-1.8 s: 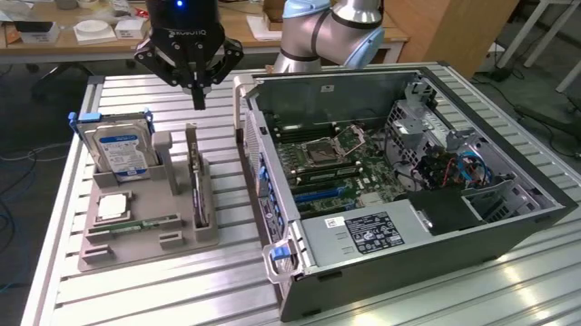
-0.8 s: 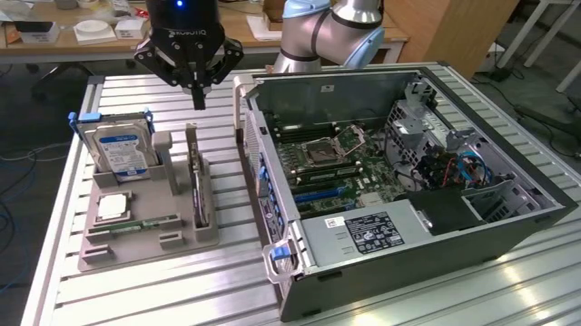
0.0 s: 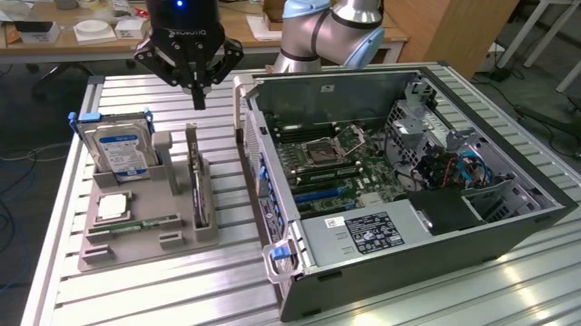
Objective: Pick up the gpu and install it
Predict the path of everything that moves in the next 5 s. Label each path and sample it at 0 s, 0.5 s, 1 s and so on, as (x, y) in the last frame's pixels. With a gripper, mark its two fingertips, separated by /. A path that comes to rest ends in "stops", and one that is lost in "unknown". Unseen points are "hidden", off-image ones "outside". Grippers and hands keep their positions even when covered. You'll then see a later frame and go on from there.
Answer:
gripper: (200, 108)/(200, 108) (198, 109)/(198, 109) (191, 109)/(191, 109) (184, 110)/(184, 110) (182, 110)/(182, 110) (182, 110)/(182, 110) (182, 110)/(182, 110) (187, 110)/(177, 111) (195, 109)/(168, 110) (197, 109)/(165, 111) (196, 111)/(165, 114)

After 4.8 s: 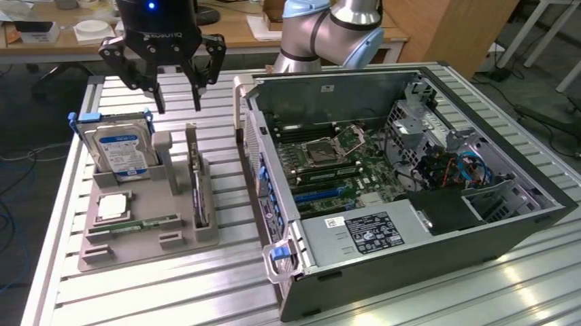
gripper: (197, 110)/(165, 112) (196, 112)/(165, 116) (197, 118)/(166, 122) (198, 123)/(167, 127) (199, 129)/(168, 133) (200, 136)/(169, 140) (201, 141)/(170, 145) (201, 146)/(172, 150) (202, 151)/(173, 155) (203, 156)/(174, 160) (215, 165)/(165, 173)

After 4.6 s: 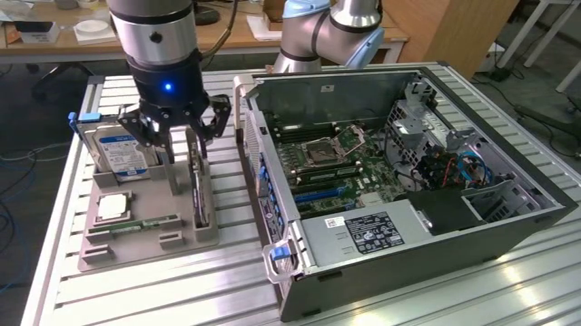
gripper: (203, 157)/(174, 161) (217, 165)/(163, 173) (217, 166)/(163, 174) (217, 166)/(163, 174) (217, 166)/(163, 174) (214, 167)/(165, 175) (213, 168)/(168, 175) (211, 169)/(170, 176) (209, 171)/(173, 177) stops

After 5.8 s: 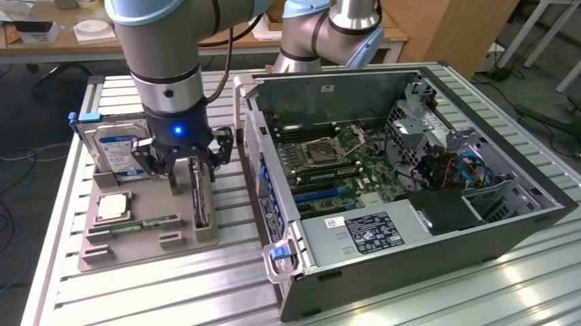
gripper: (211, 179)/(177, 185) (212, 183)/(178, 187) (212, 186)/(179, 189) (212, 189)/(179, 193) (212, 190)/(179, 195) (212, 190)/(179, 195) (212, 190)/(179, 195) (211, 191)/(182, 195) stops

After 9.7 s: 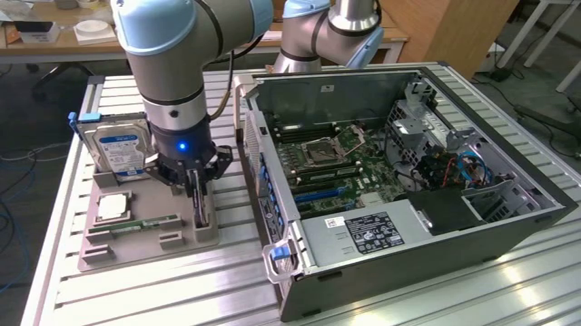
graphics card: (197, 182) (197, 182) (197, 182) (197, 182) (197, 182) (196, 179) (195, 177) (195, 174) (194, 171) (192, 165) (191, 157)
gripper: (204, 192)/(191, 194) (205, 192)/(191, 194) (205, 192)/(191, 194) (203, 192)/(193, 194) (203, 192)/(193, 194) (203, 192)/(193, 194) (203, 192)/(193, 194) (203, 191)/(193, 192) (202, 183)/(191, 185) (200, 175)/(190, 177) (199, 166)/(188, 168)

